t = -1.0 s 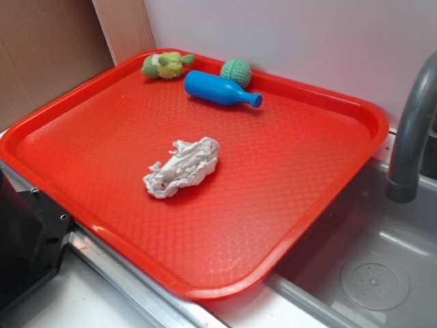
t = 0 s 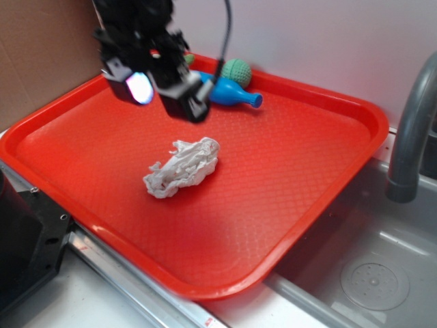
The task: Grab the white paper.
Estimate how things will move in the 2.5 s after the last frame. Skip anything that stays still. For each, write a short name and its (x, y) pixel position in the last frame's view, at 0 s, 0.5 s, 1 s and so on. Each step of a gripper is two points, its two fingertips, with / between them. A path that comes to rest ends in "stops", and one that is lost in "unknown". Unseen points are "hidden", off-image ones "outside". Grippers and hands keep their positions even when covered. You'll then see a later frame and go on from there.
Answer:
crumpled white paper: (183, 168) (176, 171) (166, 171) (151, 161) (135, 135) (19, 34)
robot's right gripper: (148, 101)/(193, 113) (195, 171)/(229, 197) (168, 163)/(181, 176) (165, 169)/(172, 176) (123, 116)/(130, 122) outside

